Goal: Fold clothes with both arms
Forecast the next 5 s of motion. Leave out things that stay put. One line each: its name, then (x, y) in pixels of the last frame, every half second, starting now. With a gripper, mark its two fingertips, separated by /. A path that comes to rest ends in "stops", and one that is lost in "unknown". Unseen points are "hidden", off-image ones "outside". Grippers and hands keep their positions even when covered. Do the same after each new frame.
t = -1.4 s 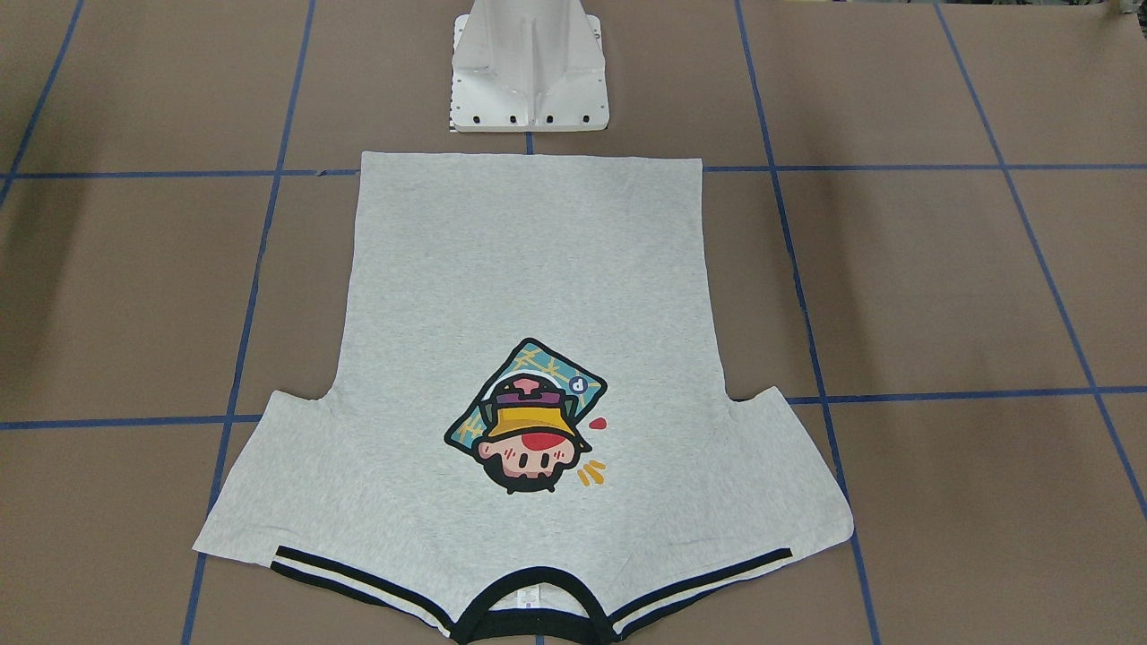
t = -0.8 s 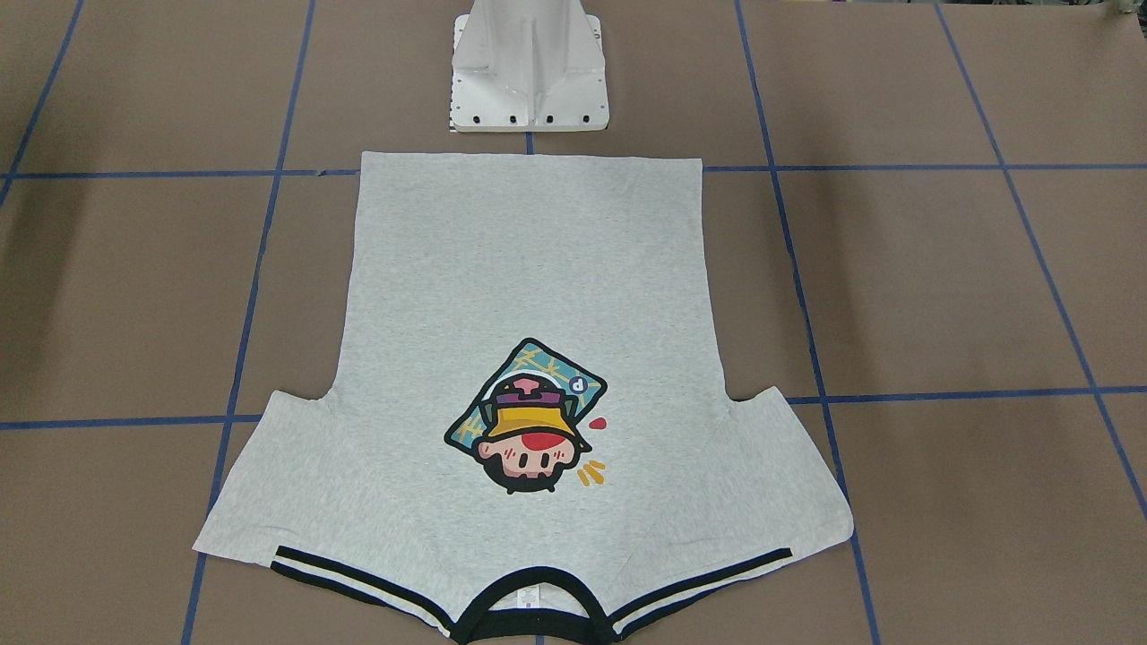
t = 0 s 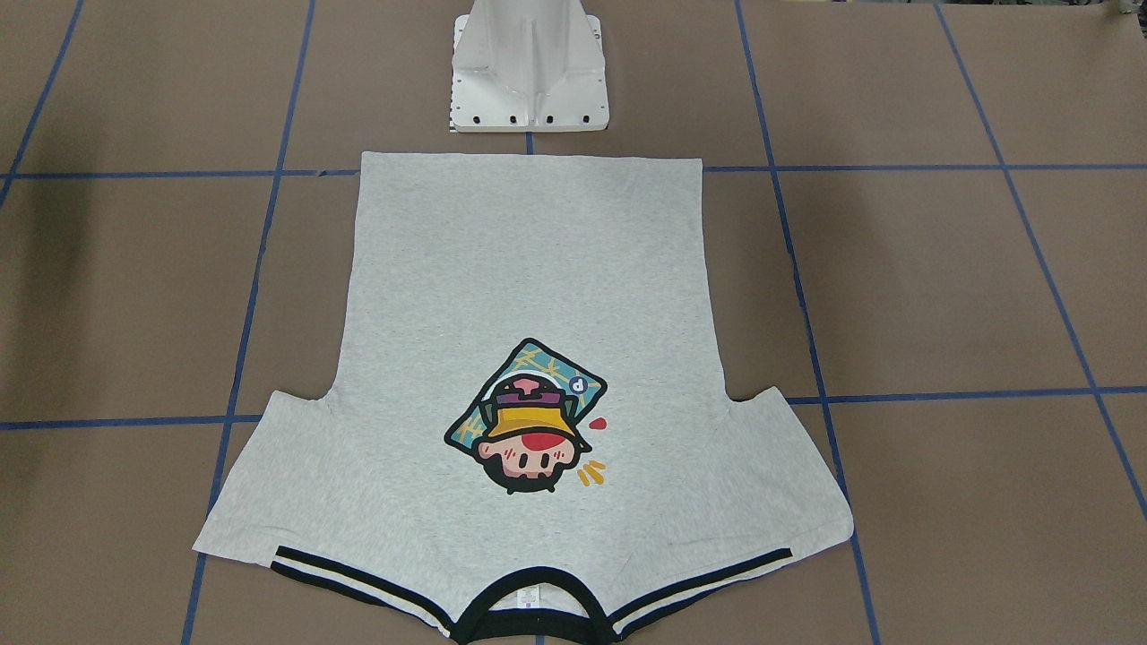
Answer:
robot's right gripper: outside outside (85, 447)/(5, 469) (203, 493)/(126, 513) (247, 513)/(173, 533) (239, 521)/(173, 539) (234, 535)/(179, 549) (227, 540)/(183, 551) stops

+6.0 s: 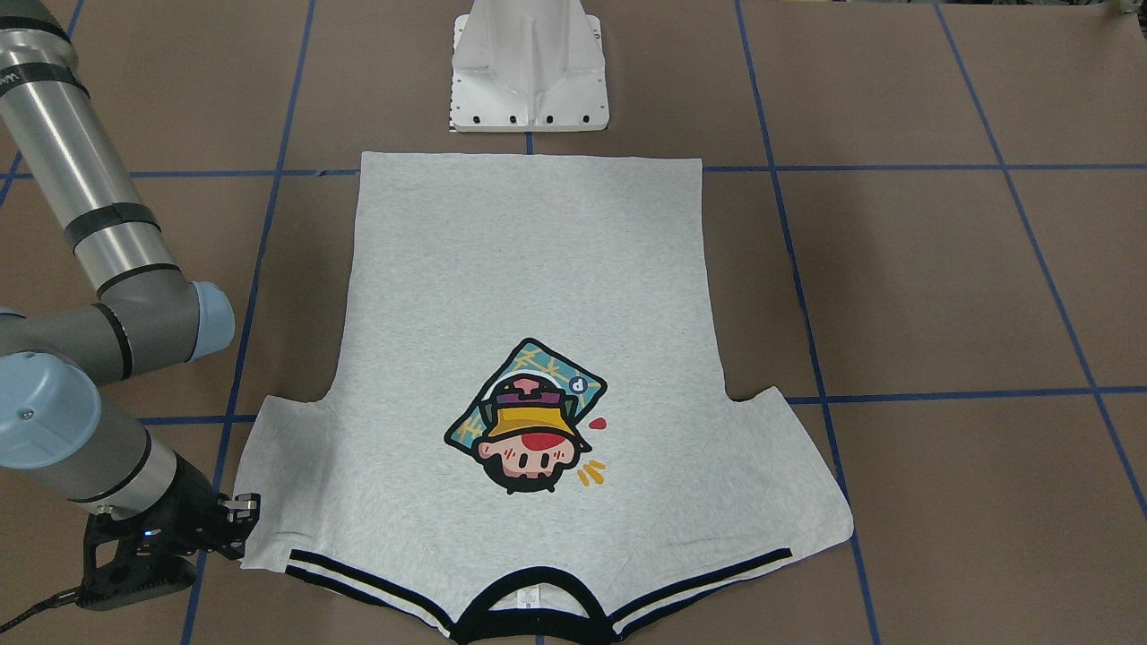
robot's left gripper: outside outside outside outside outside outside outside/(1076, 330) (975, 413)/(911, 400) (936, 494)/(871, 489) (878, 513)/(813, 509) (864, 512)/(809, 508)
robot's right gripper: (239, 552)/(238, 552) (329, 502)/(329, 502) (388, 489)/(388, 489) (442, 518)/(442, 518) (462, 515)/(452, 516) (483, 508)/(427, 513) (443, 476)/(365, 475) (312, 418)/(229, 422) (241, 349)/(159, 354) (237, 333)/(156, 340) (244, 334)/(163, 340)

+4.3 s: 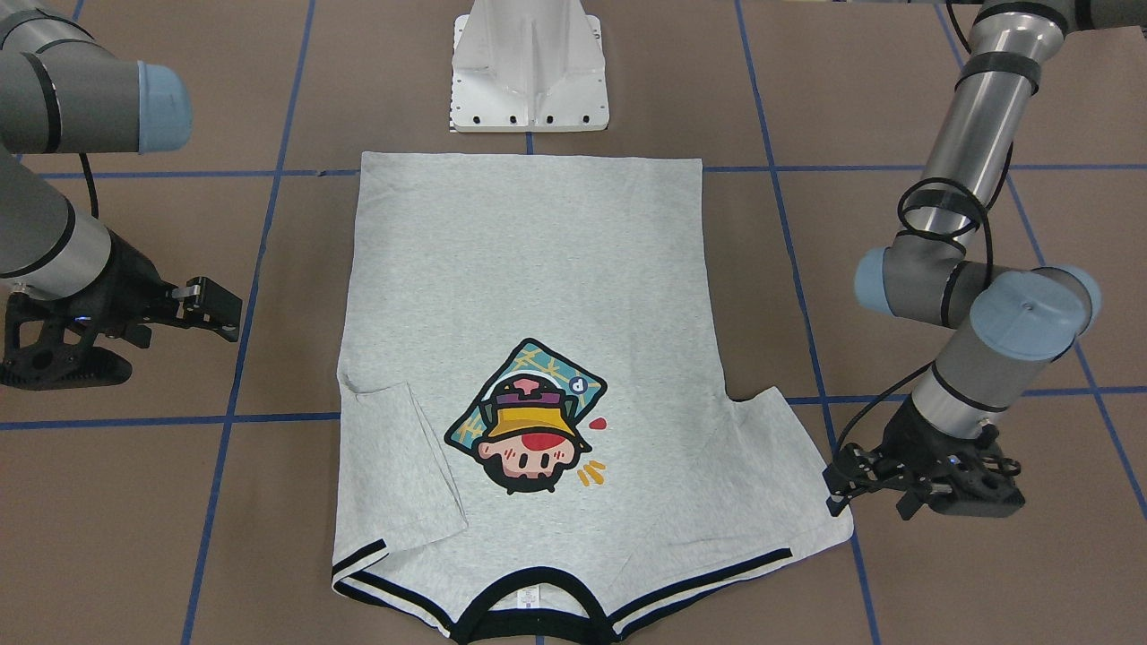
robot's left gripper: (897, 513)/(832, 509) (866, 511)/(805, 507) (858, 513)/(817, 511) (844, 515)/(823, 514) (825, 518)/(821, 517) (800, 519)/(798, 519) (720, 502)/(717, 502) (661, 491)/(658, 491) (637, 497)/(634, 498) (637, 493)/(622, 495) (657, 482)/(594, 489)

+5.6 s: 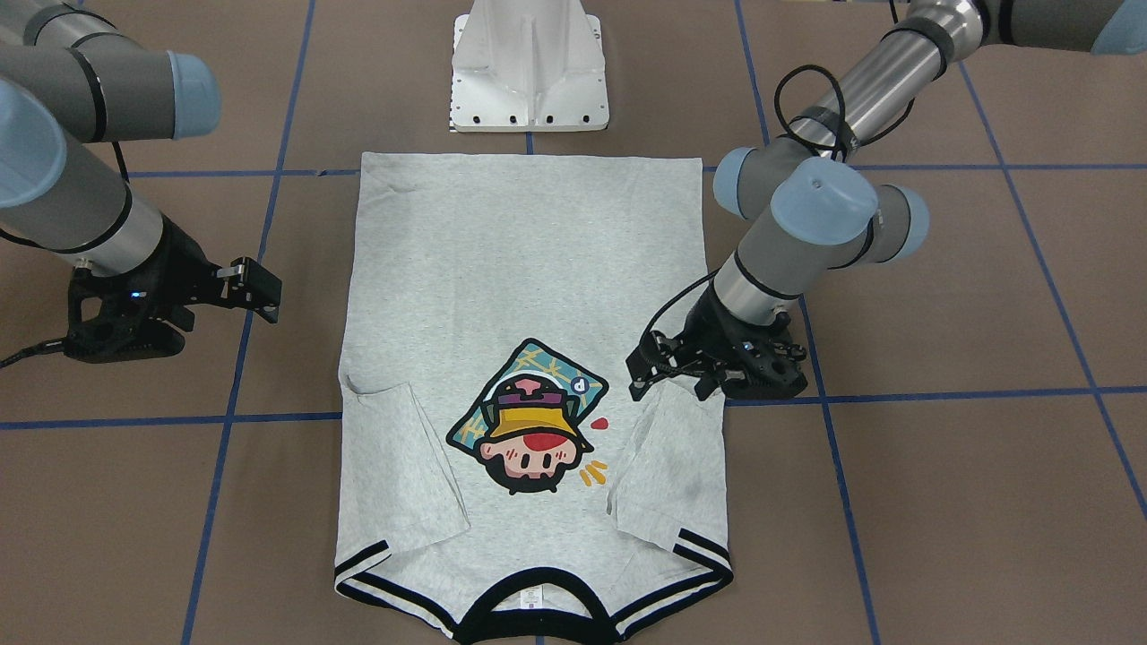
robot's left gripper: (695, 398)/(635, 397) (750, 296)/(691, 288) (773, 244)/(715, 231) (774, 231)/(715, 216) stops
robot's right gripper: (274, 316)/(197, 325) (318, 245)/(245, 251) (391, 193)/(328, 196) (384, 176)/(328, 181) (387, 171)/(331, 173) (390, 165)/(336, 167) (396, 163)/(349, 165) (392, 162)/(358, 163) (387, 159)/(365, 161) (381, 159)/(371, 160) (382, 152)/(379, 152)

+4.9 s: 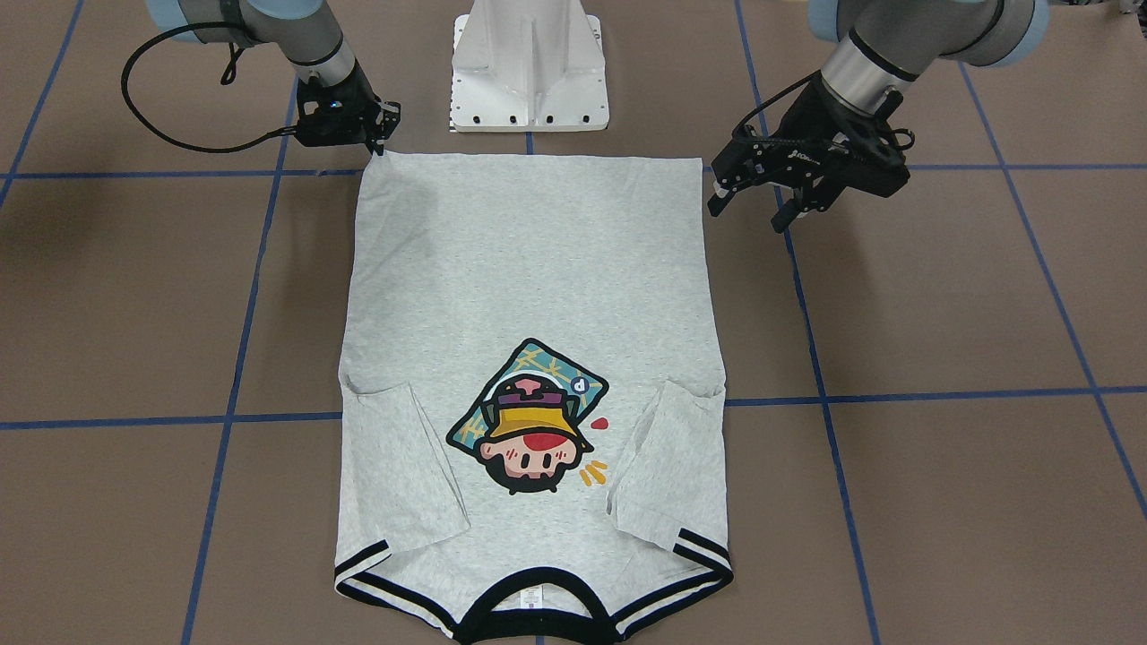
robot's left gripper: (772, 230)/(713, 214) (772, 213)/(716, 200) (729, 173)/(679, 172) (718, 155)/(672, 161) (716, 159)/(675, 166) (713, 161)/(679, 168) (712, 158)/(677, 164) (709, 157)/(674, 164) (709, 160)/(675, 167) (703, 162)/(677, 168) (697, 164)/(680, 167)

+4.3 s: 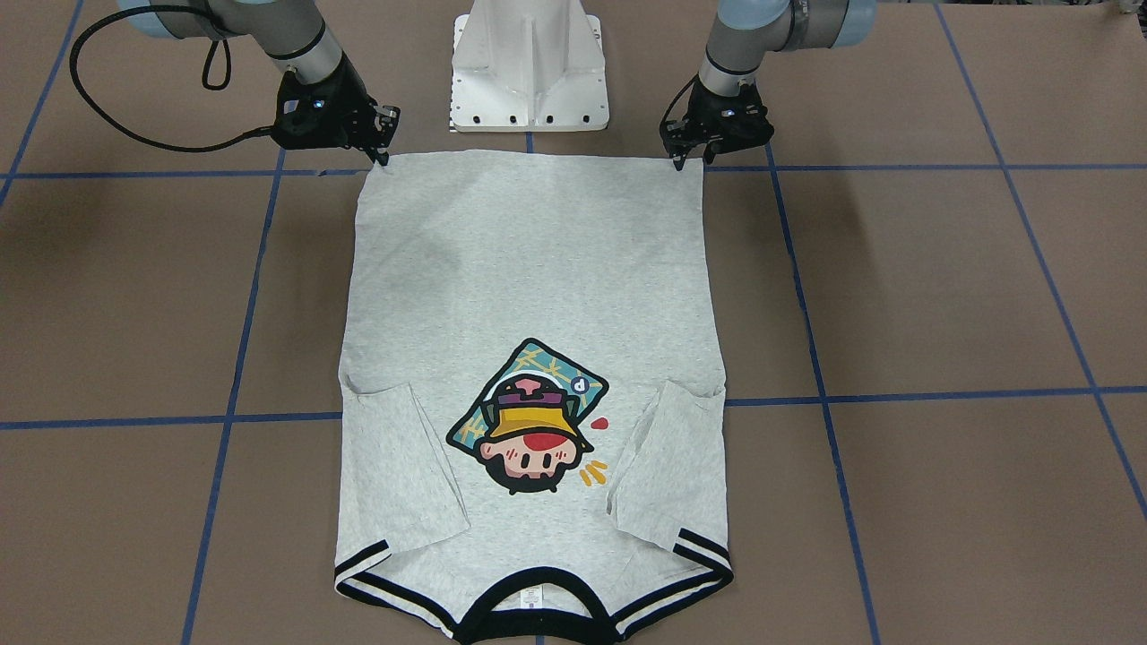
grey cartoon-print T-shirt: (532, 394) (532, 394) (532, 393) (532, 391) (532, 389) (531, 346) (529, 293) (527, 240) (532, 253) (538, 290) (541, 310)
robot's left gripper: (706, 161)/(676, 168) (698, 163)/(680, 167) (697, 165)/(681, 168) (688, 167)/(685, 168) (682, 147)/(680, 148) (678, 117)/(677, 117) (675, 47)/(673, 47) outside (685, 29)/(683, 29) (734, 99)/(732, 100) (737, 189)/(735, 190)
robot's right gripper: (385, 163)/(382, 163) (384, 164)/(381, 164) (383, 164)/(381, 164) (382, 164)/(380, 164) (375, 161)/(373, 161) (363, 123)/(360, 123) (336, 54)/(334, 55) (312, 21)/(309, 22) (306, 77)/(304, 78) (319, 168)/(317, 168) (334, 264)/(331, 264)

